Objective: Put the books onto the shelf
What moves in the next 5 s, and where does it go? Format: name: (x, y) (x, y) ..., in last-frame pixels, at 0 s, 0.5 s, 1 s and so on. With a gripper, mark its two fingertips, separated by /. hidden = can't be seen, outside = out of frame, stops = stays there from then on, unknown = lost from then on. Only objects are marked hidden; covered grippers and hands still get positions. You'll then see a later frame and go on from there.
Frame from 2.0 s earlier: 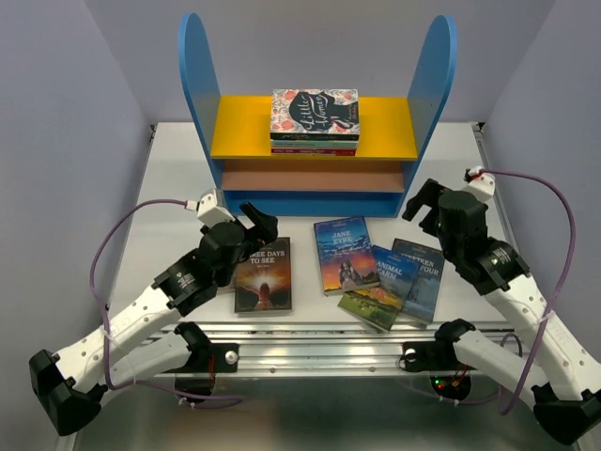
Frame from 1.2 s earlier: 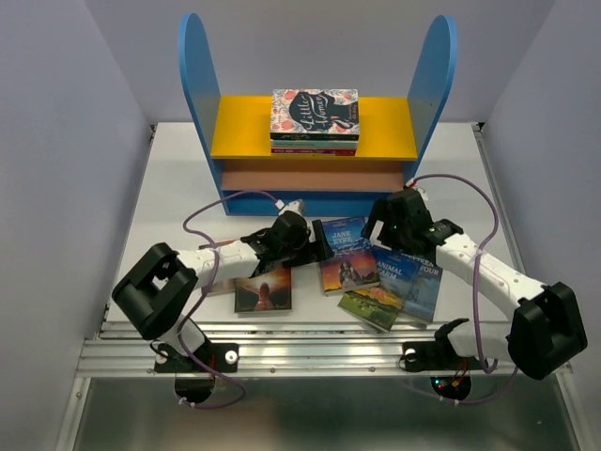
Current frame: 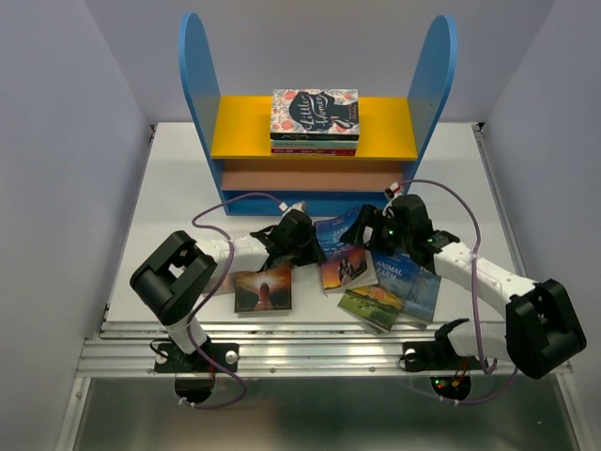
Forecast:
Jane Eyre book: (345, 251) (344, 252) (345, 251) (349, 237) (347, 226) (338, 220) (329, 217) (319, 220) (295, 178) (273, 100) (248, 64)
robot's left gripper: (319, 260)/(325, 259) (319, 260)/(324, 258) (318, 259)/(327, 256) (316, 240)/(339, 234) (295, 223)/(316, 217) (300, 227)/(321, 223) (312, 220)/(321, 221) (309, 221)/(314, 222) (293, 191)/(300, 194) (262, 96)/(276, 101) (249, 60)/(263, 62)
robot's right gripper: (338, 240)/(359, 247) (347, 245)/(360, 249) (354, 245)/(357, 246) (361, 237)/(364, 238) (363, 228)/(366, 228) (359, 214)/(361, 213) (352, 209)/(353, 209) (347, 207)/(358, 207) (368, 196)/(391, 198) (369, 201)/(396, 201) (366, 197)/(394, 196)

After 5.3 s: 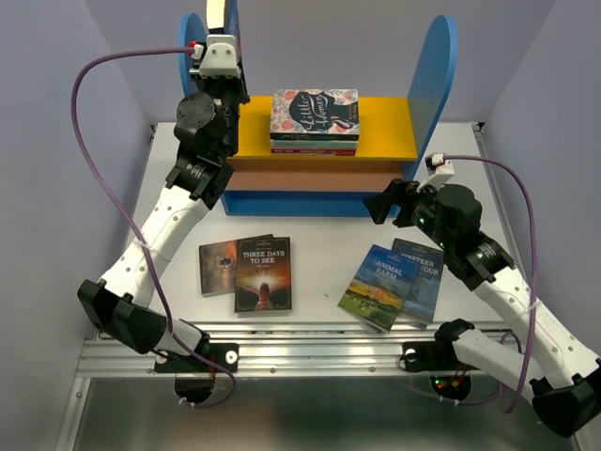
Jane Eyre book: (227, 61) (244, 89) (239, 92) (234, 93) (231, 94) (227, 95) (223, 96) stops
robot's left gripper: (221, 54)/(235, 54) (238, 89)/(250, 90) (233, 93)/(245, 93) (227, 95)/(239, 95) (224, 99)/(236, 99) (218, 101)/(230, 100) (216, 102)/(229, 100) (209, 99)/(230, 96) (200, 100)/(232, 95) (194, 103)/(233, 96) (189, 75)/(228, 69)

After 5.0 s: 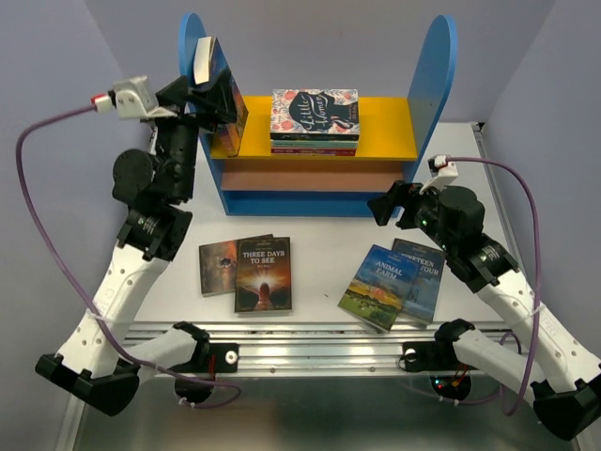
robot's left gripper: (189, 75)/(229, 69) (276, 69)/(292, 68) (262, 75)/(262, 75) (251, 97)/(251, 97) (247, 114)/(247, 114) (242, 120)/(242, 120) (238, 122)/(238, 122) (231, 121)/(231, 121) (227, 112)/(227, 112) (232, 108)/(232, 107) (233, 87)/(244, 84)
robot's right gripper: (369, 199)/(399, 198) (374, 198)/(404, 196) (377, 198)/(408, 198) (378, 199)/(409, 199) stops

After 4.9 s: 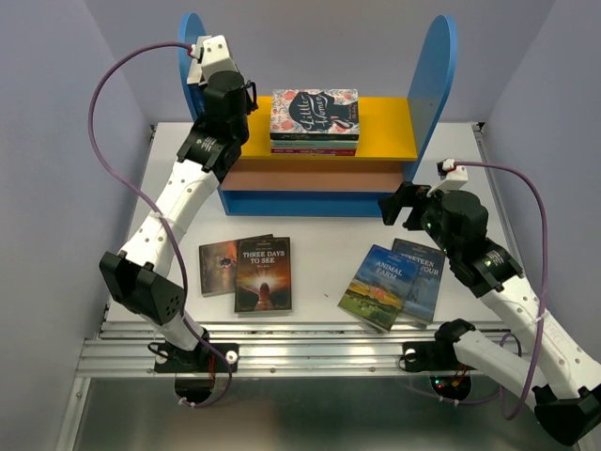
Animal Farm book: (379, 288) (379, 288) (379, 288) (379, 288) (379, 288) (379, 288) (379, 288) (380, 288) (380, 288) (377, 284) (376, 272)
robot's left gripper: (233, 89)/(239, 87) (234, 74)/(272, 71) (239, 71)/(276, 80) (263, 160)/(290, 168) (291, 239)/(315, 243) (331, 264)/(354, 269) (347, 262)/(368, 270) (356, 267)/(366, 270) (363, 270)/(366, 272) (362, 269)/(364, 270) (362, 266)/(364, 267)
robot's right gripper: (381, 198)/(412, 199) (381, 198)/(413, 199) (380, 199)/(412, 199) (382, 206)/(414, 210) (388, 239)/(419, 251) (389, 261)/(418, 277) (390, 260)/(417, 279) (391, 266)/(418, 285) (386, 265)/(410, 282) (376, 254)/(398, 266) (386, 260)/(389, 261)

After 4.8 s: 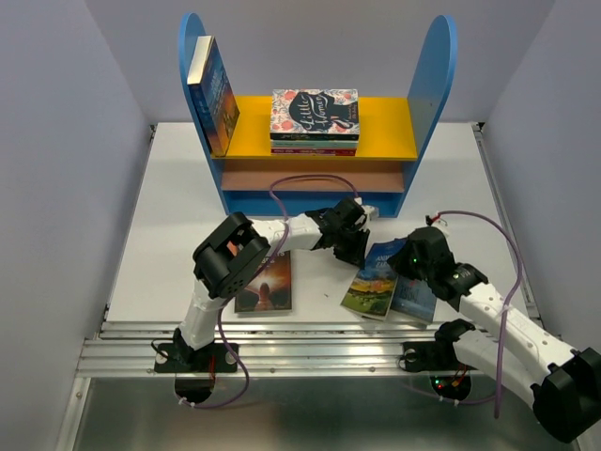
Animal Farm book: (376, 279) (376, 262) (380, 240) (367, 235) (355, 231) (351, 228) (347, 226) (324, 197) (260, 89) (256, 68) (246, 68)
robot's left gripper: (362, 267)/(364, 268) (354, 241)/(367, 245) (316, 194)/(341, 201) (311, 202)/(330, 212) (318, 199)/(332, 212) (331, 209)/(336, 216) (332, 213)/(332, 213) (311, 193)/(312, 194) (238, 87)/(241, 88) (256, 79)/(260, 79) (243, 70)/(247, 70)
robot's right gripper: (387, 261)/(388, 262) (387, 242)/(390, 243) (392, 219)/(394, 220) (372, 211)/(374, 210) (365, 210)/(366, 209) (360, 206)/(361, 205) (358, 201)/(359, 200) (364, 195)/(385, 185) (388, 187)/(415, 183) (389, 189)/(419, 188) (393, 189)/(425, 188)

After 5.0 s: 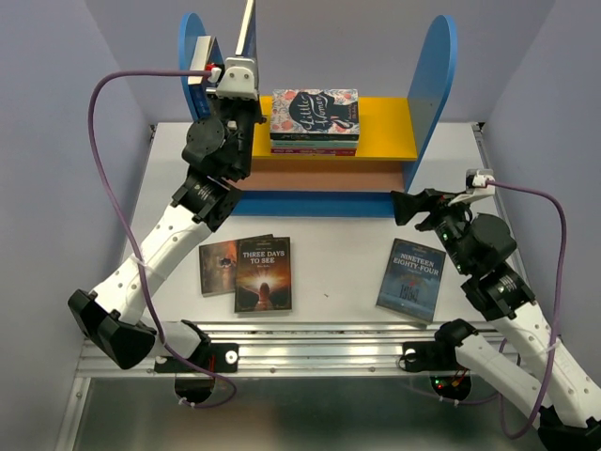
Animal Farm book: (246, 68) (245, 92) (239, 95) (235, 96) stops
robot's left gripper: (243, 70)/(247, 70) (241, 95)/(244, 95) (233, 98)/(236, 98) (229, 101)/(232, 101) (223, 102)/(231, 102) (221, 105)/(236, 104) (209, 103)/(233, 99) (189, 83)/(228, 77) (231, 24)/(277, 30) (284, 75)/(323, 76) (231, 69)/(270, 59)
robot's right gripper: (393, 189)/(425, 188) (389, 191)/(420, 189) (387, 192)/(419, 189) (382, 194)/(413, 191) (379, 196)/(409, 192) (377, 197)/(406, 193) (375, 197)/(404, 193) (370, 200)/(398, 194) (368, 203)/(396, 197) (373, 203)/(402, 197) (375, 203)/(405, 198)

